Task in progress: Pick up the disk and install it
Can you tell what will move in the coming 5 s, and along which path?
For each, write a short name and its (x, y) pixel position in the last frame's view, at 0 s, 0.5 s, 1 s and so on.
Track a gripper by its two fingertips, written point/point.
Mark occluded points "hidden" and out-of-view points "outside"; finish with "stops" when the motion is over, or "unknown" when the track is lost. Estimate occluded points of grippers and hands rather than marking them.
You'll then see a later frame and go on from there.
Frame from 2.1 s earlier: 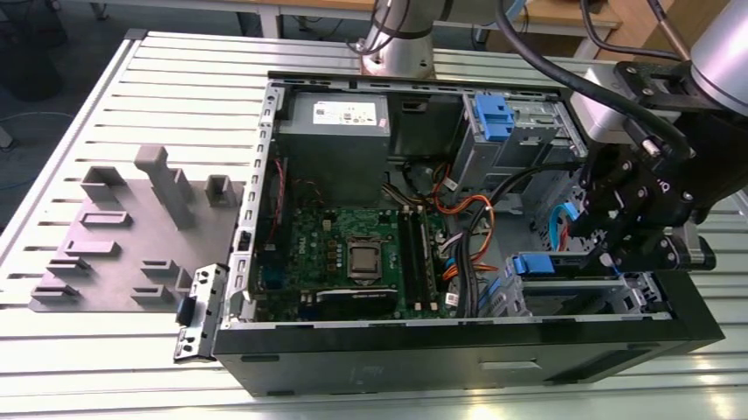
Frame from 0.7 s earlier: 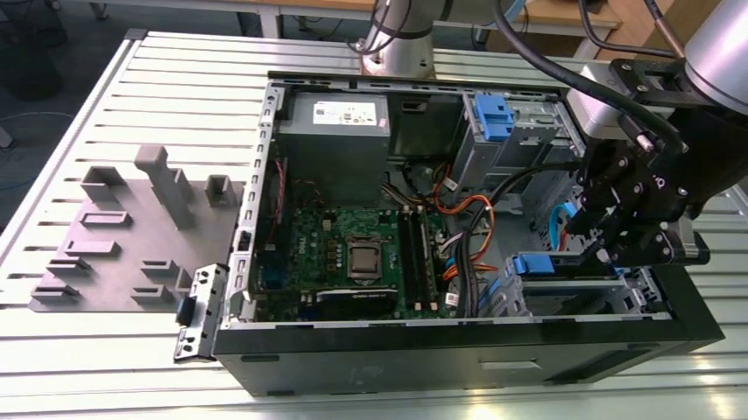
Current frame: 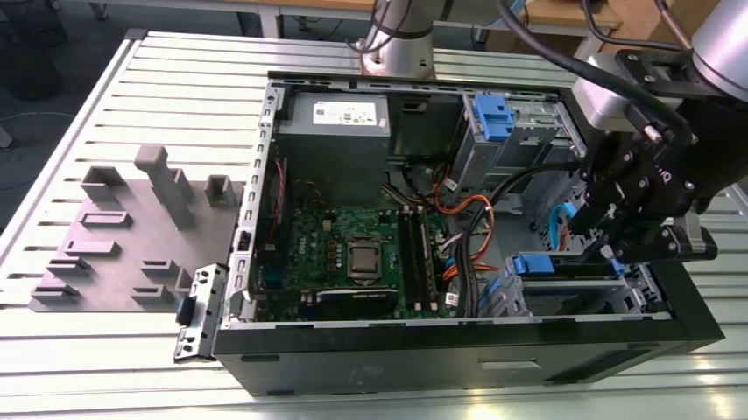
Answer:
gripper: (583, 227)/(596, 257) (585, 224)/(598, 255) (583, 220)/(596, 250) (579, 213)/(592, 242) (577, 210)/(589, 238) (579, 210)/(592, 237) (581, 212)/(593, 239) (579, 215)/(591, 242) (579, 215)/(591, 242) (579, 215)/(590, 242) (582, 223)/(587, 234)

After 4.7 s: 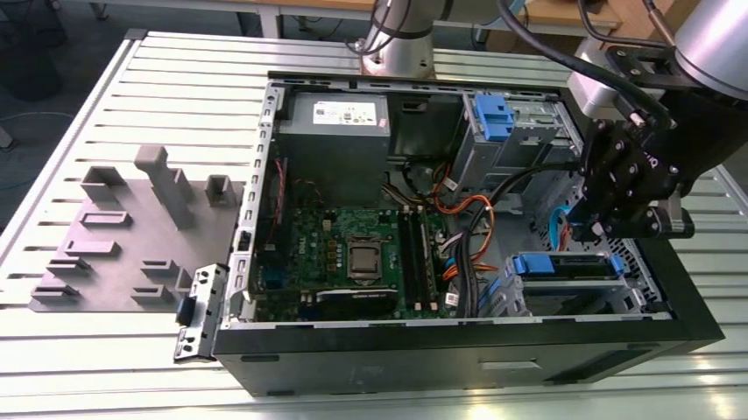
gripper: (580, 218)/(589, 239) (583, 226)/(585, 232) (583, 226)/(585, 231) (583, 226)/(585, 231) (584, 231)/(587, 236) (585, 235)/(587, 240) (584, 236)/(586, 241) (585, 238)/(587, 243) (586, 241)/(588, 246) stops

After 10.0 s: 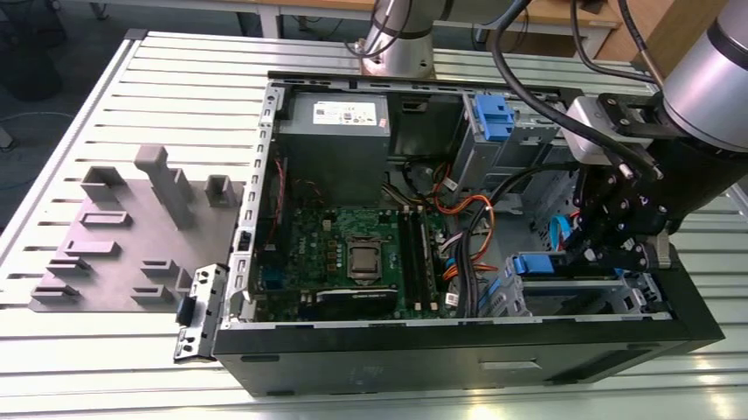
gripper: (579, 252)/(581, 259) (578, 250)/(582, 261) (578, 249)/(582, 261) (582, 245)/(587, 257) (588, 239)/(593, 251) (594, 232)/(599, 244) (599, 226)/(605, 238) (600, 226)/(606, 238) (608, 226)/(613, 238) (619, 226)/(625, 239) (630, 226)/(637, 239)

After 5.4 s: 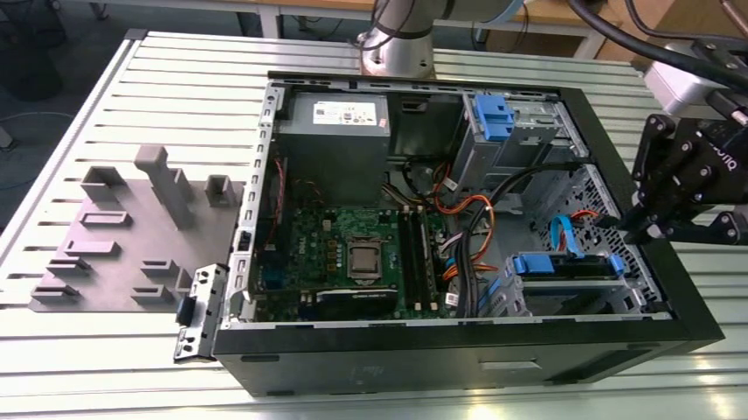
gripper: (633, 227)/(640, 239) (631, 230)/(637, 242) (625, 232)/(631, 244) (616, 233)/(621, 245) (611, 234)/(617, 246) (610, 234)/(616, 246) (609, 233)/(615, 245) (608, 231)/(613, 243) (607, 231)/(612, 242) (605, 228)/(610, 240) (601, 222)/(606, 234)

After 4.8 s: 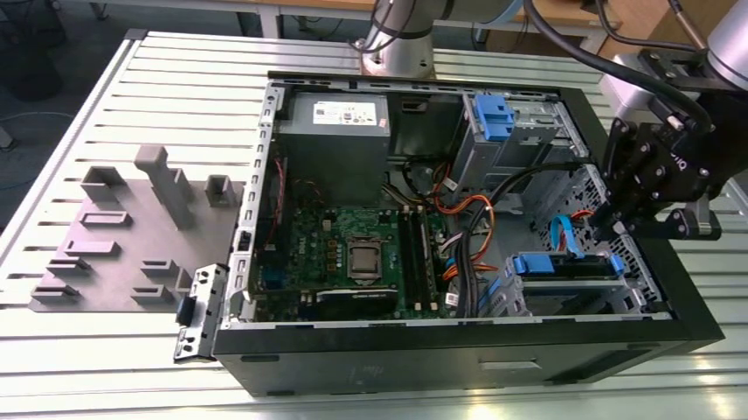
gripper: (603, 224)/(608, 236) (599, 220)/(605, 231) (599, 219)/(604, 230) (597, 216)/(602, 227) (595, 214)/(600, 225) stops

